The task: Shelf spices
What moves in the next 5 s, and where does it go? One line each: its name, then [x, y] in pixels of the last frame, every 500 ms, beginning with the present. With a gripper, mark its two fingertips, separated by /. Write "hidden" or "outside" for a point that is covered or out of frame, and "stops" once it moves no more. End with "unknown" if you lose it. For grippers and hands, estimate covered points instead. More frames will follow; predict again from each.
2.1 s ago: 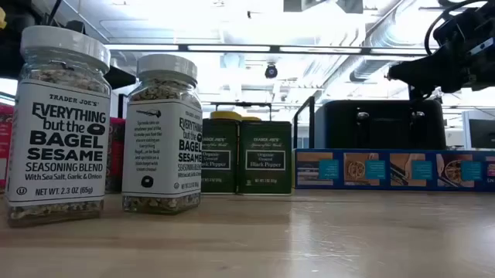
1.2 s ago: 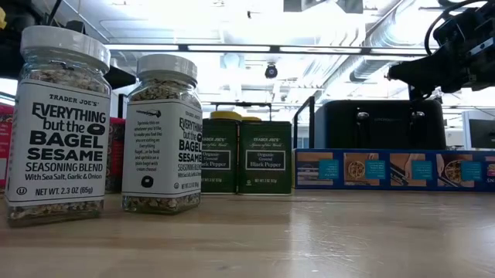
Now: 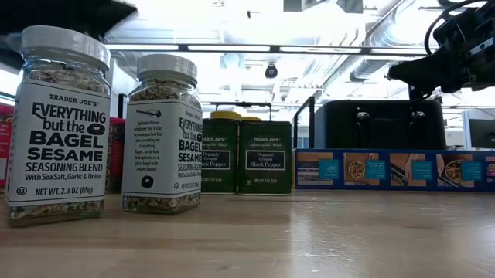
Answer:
robot's left gripper: [141, 12]/[141, 12] [186, 59]/[181, 54] [179, 90]/[169, 85] [169, 128]/[153, 125] [165, 138]/[151, 136] [168, 116]/[161, 113] [173, 111]/[176, 110] [167, 126]/[171, 126] [162, 126]/[166, 126] stops

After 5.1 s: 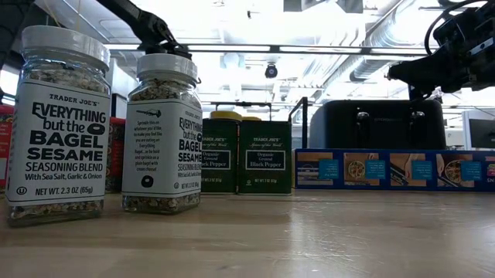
robot's left gripper: [161, 126]/[166, 126] [157, 125]/[162, 127] [159, 120]/[163, 122] [176, 102]/[180, 99] [235, 87]/[233, 80] [241, 114]/[229, 110] [241, 104]/[221, 97] [237, 124]/[219, 116] [238, 123]/[220, 116] [233, 130]/[216, 124] [230, 133]/[215, 128]

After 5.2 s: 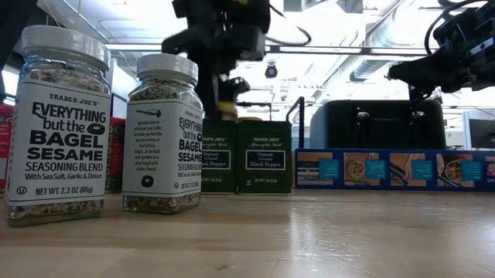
yellow-lidded brown spice jar: [220, 138] [210, 96] hidden hidden hidden hidden hidden hidden hidden hidden hidden
robot's left gripper: [230, 126]/[217, 120] [226, 74]/[221, 67] [186, 92]/[187, 88] [169, 114]/[171, 111] [161, 123]/[165, 122] [159, 118]/[163, 117] [157, 118]/[161, 118] [154, 112]/[158, 115] [161, 103]/[165, 100] [151, 123]/[152, 123] [150, 114]/[151, 114]

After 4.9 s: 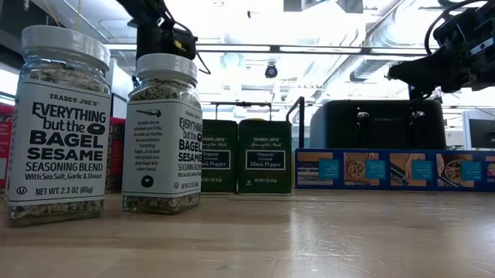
robot's left gripper: [148, 118]/[149, 118] [239, 80]/[239, 77] [268, 103]/[267, 97] [264, 124]/[257, 121] [258, 108]/[251, 100] [256, 124]/[266, 115] [257, 130]/[267, 123] [253, 132]/[257, 121] [248, 128]/[254, 114] [252, 130]/[257, 121] [252, 124]/[251, 119]

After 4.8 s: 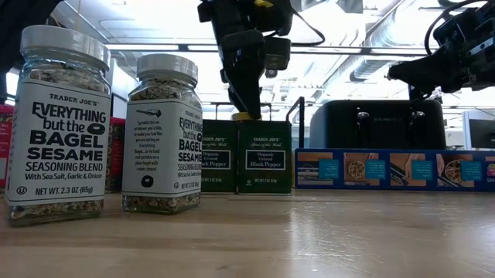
yellow-lidded beige spice jar: [246, 148] [241, 148] [236, 149] [234, 149] [233, 149] [233, 149] [232, 149] [226, 139] [206, 99] hidden hidden
robot's left gripper: [255, 130]/[256, 123] [247, 109]/[246, 105] [218, 114]/[233, 100] [217, 128]/[243, 117] [223, 130]/[246, 117] [226, 114]/[242, 100] [221, 131]/[239, 124] [224, 136]/[237, 131] [196, 94]/[202, 88] [168, 87]/[172, 84] [150, 112]/[149, 111]

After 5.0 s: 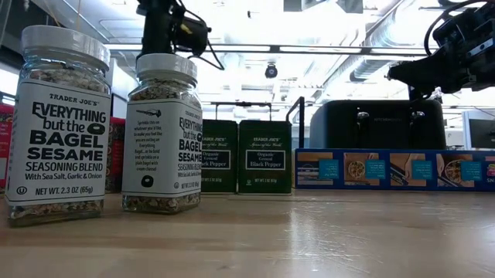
robot's left gripper: [150, 112]/[149, 111] [147, 110]/[145, 114] [144, 105]/[141, 110] [176, 78]/[181, 80] [158, 93]/[177, 90] [143, 123]/[166, 123] [157, 132]/[175, 133] [168, 135]/[176, 134] [216, 70]/[219, 64] [201, 109]/[203, 108] [193, 128]/[195, 128]

